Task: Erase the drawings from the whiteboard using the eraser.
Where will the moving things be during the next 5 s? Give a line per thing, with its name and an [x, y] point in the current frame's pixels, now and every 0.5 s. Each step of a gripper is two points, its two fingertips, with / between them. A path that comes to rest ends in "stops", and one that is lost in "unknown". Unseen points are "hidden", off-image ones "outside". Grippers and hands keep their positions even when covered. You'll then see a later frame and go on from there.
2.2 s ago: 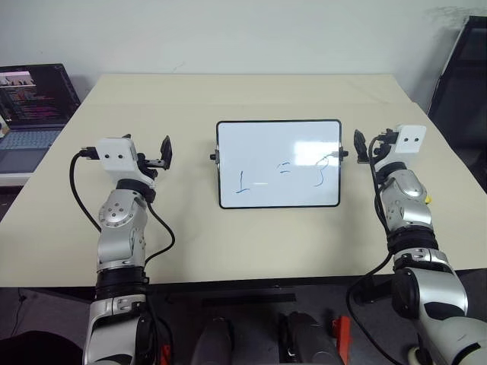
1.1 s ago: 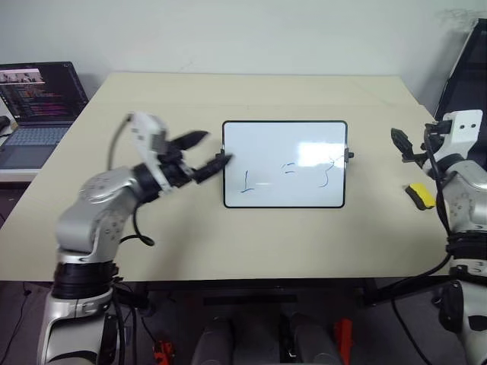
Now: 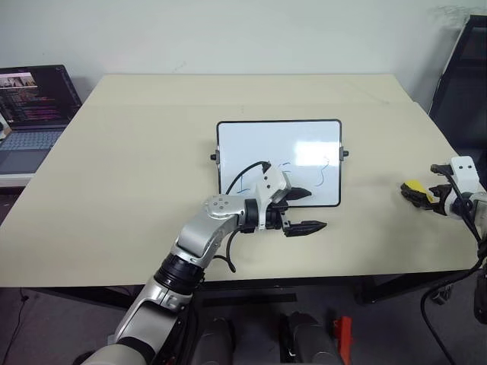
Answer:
yellow and black eraser: [418, 195] [415, 192] [404, 159] [341, 145] [276, 159] [249, 172] [249, 180] [254, 167] [259, 179] [257, 194] [247, 179]
left gripper: [312, 193]/[327, 224] [311, 196]/[326, 226] [273, 178]/[291, 205] [207, 173]/[230, 195] [180, 175]/[203, 199] [185, 175]/[207, 204] [187, 175]/[208, 204] [187, 173]/[209, 202] [190, 176]/[211, 205] [192, 184]/[211, 212] [189, 199]/[206, 227]
right gripper: [401, 191]/[422, 185] [403, 193]/[415, 186] [392, 162]/[406, 155] [330, 150]/[344, 140] [268, 165]/[278, 152] [245, 178]/[249, 165] [247, 186]/[248, 174] [252, 173]/[252, 162] [257, 185]/[256, 173] [256, 200]/[254, 188] [247, 185]/[244, 173]

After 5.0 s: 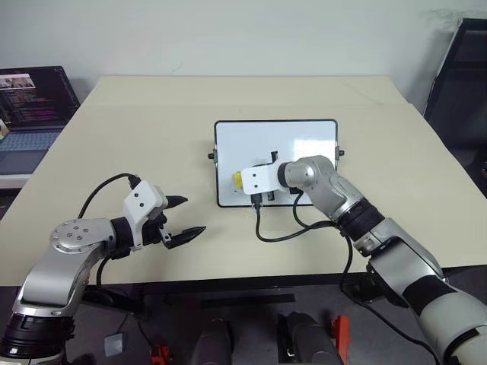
yellow and black eraser: [247, 179] [245, 188] [242, 184] [255, 164] [314, 164] [349, 163] [313, 155] [276, 147] [279, 155] [300, 162] [313, 156]
left gripper: [189, 199]/[206, 227] [190, 198]/[208, 226] [191, 196]/[209, 224] [197, 179]/[216, 209] [201, 170]/[219, 202] [202, 173]/[218, 206] [202, 175]/[218, 208] [202, 178]/[218, 210] [201, 180]/[217, 213] [201, 181]/[217, 213] [202, 177]/[218, 209]
right gripper: [247, 185]/[244, 173] [245, 194]/[243, 181] [242, 190]/[239, 178] [251, 172]/[253, 155] [308, 173]/[312, 155] [343, 171]/[347, 155] [307, 162]/[311, 148] [271, 154]/[276, 141] [275, 162]/[278, 149] [297, 168]/[298, 156] [309, 164]/[312, 149]

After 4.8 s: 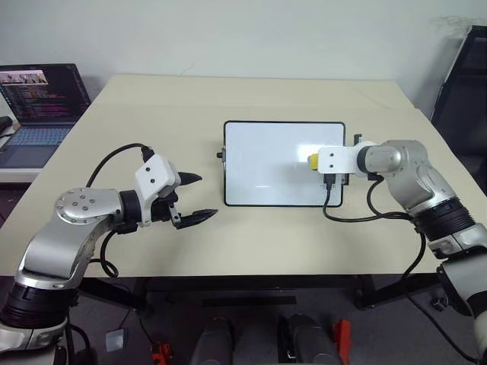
yellow and black eraser: [322, 162] [301, 148] [375, 170] [379, 163] [377, 160] [371, 160] [345, 153] [325, 149] [344, 172] [330, 151] [335, 160]
left gripper: [202, 178]/[218, 210] [202, 176]/[218, 208] [193, 170]/[211, 203] [191, 169]/[209, 201] [195, 157]/[212, 192] [195, 151]/[213, 186] [196, 160]/[213, 195] [198, 167]/[214, 201] stops
right gripper: [320, 168]/[320, 156] [294, 157]/[299, 139] [368, 178]/[374, 162] [372, 172]/[377, 156] [370, 168]/[375, 152] [364, 168]/[370, 151] [338, 160]/[345, 146] [318, 154]/[326, 143] [339, 177]/[345, 166] [323, 158]/[331, 144] [329, 166]/[336, 153]

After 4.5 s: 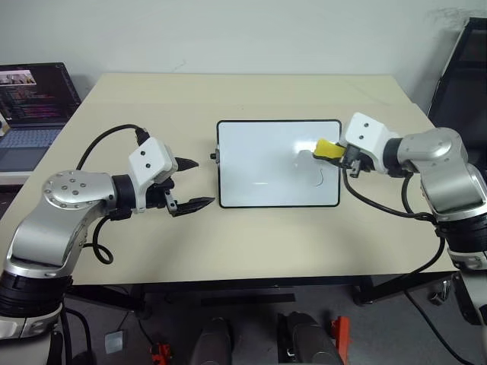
yellow and black eraser: [330, 151] [335, 160] [340, 168] [330, 178] [312, 185] [314, 182] [340, 175] [337, 177] [314, 187] [339, 175] [391, 159]
left gripper: [199, 164]/[215, 198] [199, 165]/[215, 199] [199, 166]/[215, 200] [200, 166]/[216, 200] [201, 166]/[217, 200] [201, 167]/[217, 201] [201, 167]/[217, 201] [201, 167]/[217, 201] [201, 167]/[217, 201] [221, 167]/[236, 202] [260, 170]/[273, 206]
right gripper: [323, 158]/[331, 144] [329, 166]/[336, 153] [335, 173]/[340, 162] [325, 185]/[330, 171] [309, 191]/[311, 178] [313, 188]/[313, 176] [338, 181]/[338, 169] [335, 183]/[335, 171] [312, 194]/[312, 181] [333, 181]/[340, 170] [380, 163]/[396, 156]

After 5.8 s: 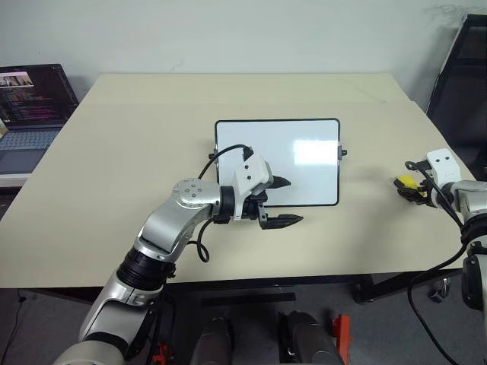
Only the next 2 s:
left gripper: [291, 183]/[304, 217] [248, 138]/[272, 167] [156, 141]/[193, 144] [157, 179]/[187, 177] [158, 163]/[188, 162]
right gripper: [398, 190]/[413, 182] [377, 148]/[408, 132] [350, 152]/[384, 150] [344, 169]/[375, 168] [342, 171]/[371, 169]

